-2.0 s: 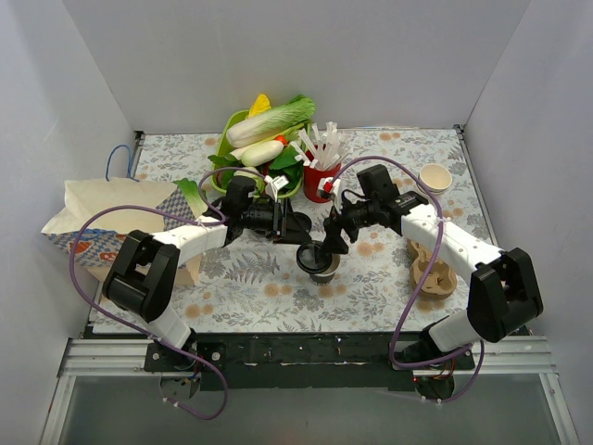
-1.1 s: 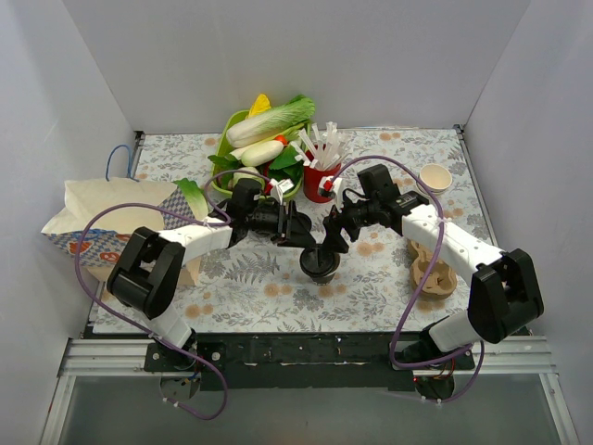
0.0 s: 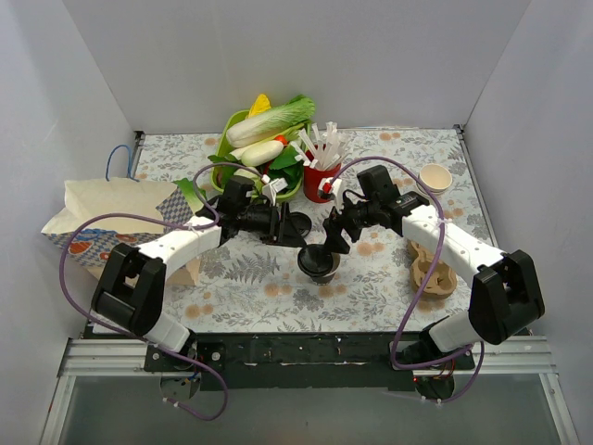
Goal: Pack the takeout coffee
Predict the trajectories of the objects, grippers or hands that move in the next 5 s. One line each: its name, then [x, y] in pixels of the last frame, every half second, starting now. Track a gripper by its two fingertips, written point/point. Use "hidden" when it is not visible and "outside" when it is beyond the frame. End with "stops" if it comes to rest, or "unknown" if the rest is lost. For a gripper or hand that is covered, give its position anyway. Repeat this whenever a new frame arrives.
robot's left gripper: [298, 245]/[306, 244] [291, 260]/[298, 260] [291, 260]/[299, 261] [296, 258]/[303, 258] [301, 256]/[309, 256] [307, 257]/[315, 257] [307, 256]/[315, 256] [309, 252]/[317, 253] [312, 251]/[320, 252] [311, 252]/[319, 252] [305, 245]/[315, 245]

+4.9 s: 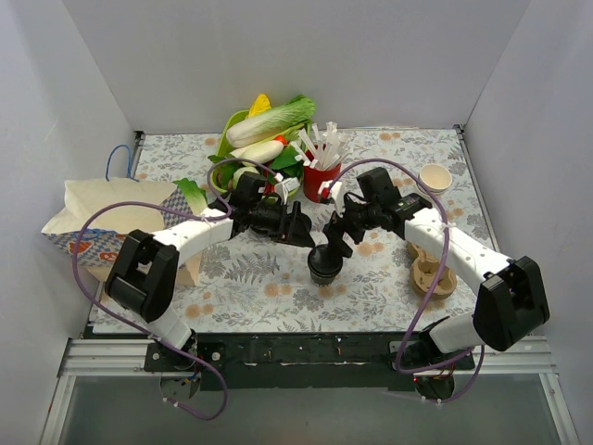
robot's left gripper: [305, 245]/[315, 245] [302, 254]/[310, 253] [305, 254]/[311, 252] stops
robot's right gripper: [326, 251]/[336, 226] [326, 255]/[328, 225] [332, 268]/[324, 237] [331, 274]/[320, 243] [331, 274]/[321, 244] [330, 273]/[321, 246] [329, 273]/[320, 246] [327, 273]/[318, 247] [327, 276]/[319, 249] stops

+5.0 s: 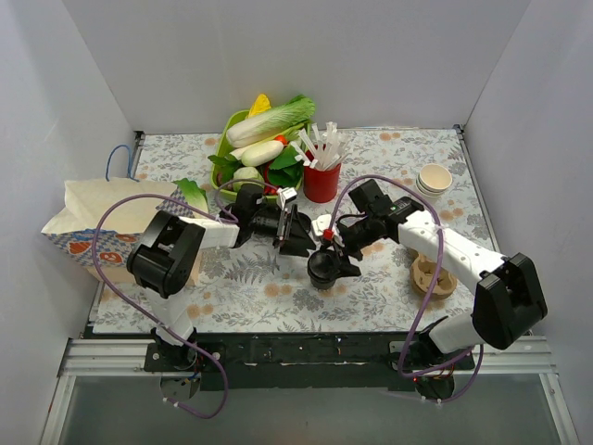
robot's left gripper: [309, 255]/[316, 247] [303, 261]/[313, 254] [309, 269]/[319, 263] [309, 274]/[319, 268] [309, 278]/[318, 271] [310, 275]/[320, 268] stops
robot's right gripper: [329, 277]/[321, 249] [334, 278]/[326, 250] [332, 276]/[326, 248] [331, 274]/[327, 246] [332, 255]/[335, 230] [329, 239]/[336, 232] [330, 251]/[336, 247] [330, 254]/[331, 257] stops

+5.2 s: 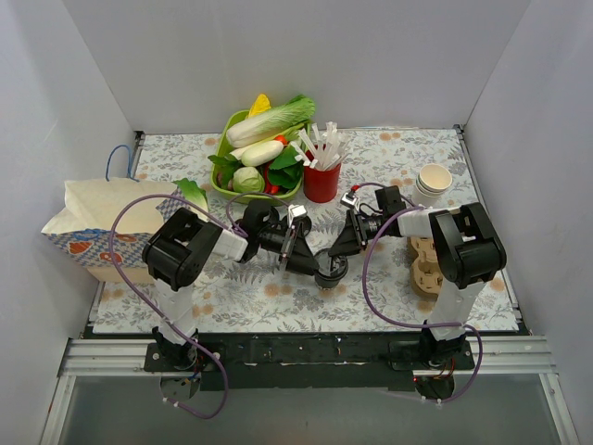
dark paper coffee cup: [329, 272] [333, 271] [336, 271] [338, 271] [338, 271] [339, 271] [342, 271] [343, 269] [344, 269] stops
black plastic cup lid: [331, 264] [335, 264] [338, 263] [340, 263] [340, 263] [341, 264] [343, 265] [345, 262] [346, 262] [346, 261] [348, 258]
robot's left gripper: [314, 273]/[319, 266] [318, 275]/[325, 271] [321, 269]/[327, 269] [313, 252]/[320, 247] [315, 258]/[322, 255] [323, 267]/[332, 271] [327, 269]/[334, 276] [326, 266]/[336, 272] [327, 268]/[337, 275] [328, 269]/[339, 274] [330, 273]/[342, 274]
robot's right gripper: [328, 252]/[329, 256] [328, 252]/[329, 256] [324, 236]/[327, 236] [342, 235]/[348, 230] [347, 247]/[354, 230] [341, 253]/[346, 231] [340, 254]/[345, 232] [336, 250]/[344, 232] [336, 249]/[345, 233] [336, 252]/[344, 238] [337, 256]/[345, 245]

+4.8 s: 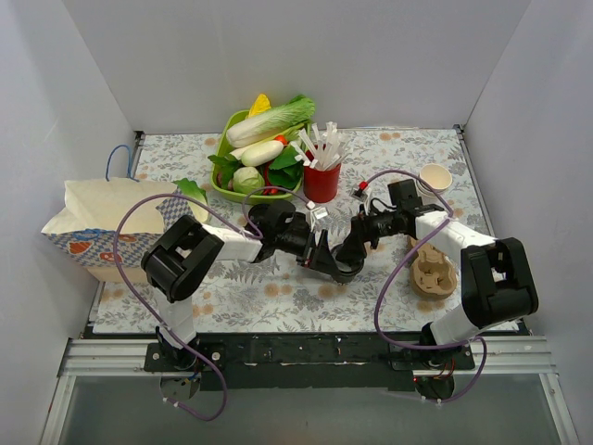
dark paper coffee cup: [346, 266] [348, 263] [349, 262] [350, 258] [350, 258] [350, 257] [350, 255] [346, 244] [339, 226] [335, 210] [342, 204]
black plastic cup lid: [347, 260] [350, 256] [351, 253] [352, 250] [351, 249] hidden hidden [345, 231] [340, 217] [336, 201] [343, 194]
robot's left gripper: [329, 271]/[341, 274] [331, 274]/[344, 272] [332, 271]/[345, 271] [329, 251]/[340, 260] [328, 200]/[338, 220] [305, 189]/[319, 212] [292, 180]/[308, 205] [292, 181]/[308, 204] [290, 186]/[307, 208] stops
robot's right gripper: [336, 255]/[344, 243] [338, 258]/[345, 249] [341, 254]/[348, 249] [344, 231]/[354, 223] [357, 232]/[366, 207] [356, 266]/[353, 234] [354, 260]/[350, 228] [346, 258]/[345, 228] [342, 239]/[342, 211] [335, 222]/[336, 195] [344, 217]/[347, 189]

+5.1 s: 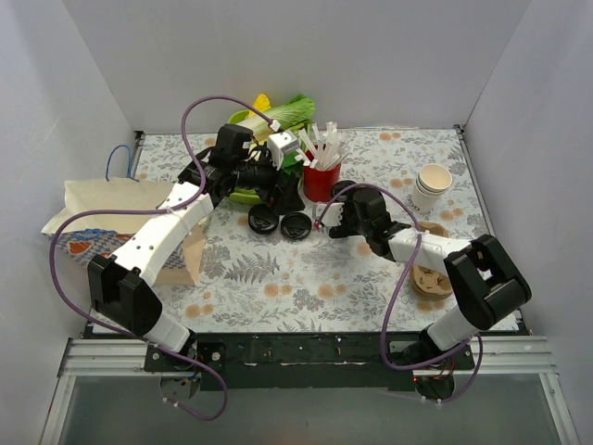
robot's right gripper: [348, 215]/[353, 187] [357, 207]/[363, 180] [350, 206]/[358, 178] [368, 199]/[388, 170] [430, 249]/[450, 240] [428, 248]/[445, 244] [425, 256]/[442, 252] [424, 262]/[442, 258] [424, 262]/[440, 259] [432, 258]/[434, 257] [427, 249]/[441, 247]

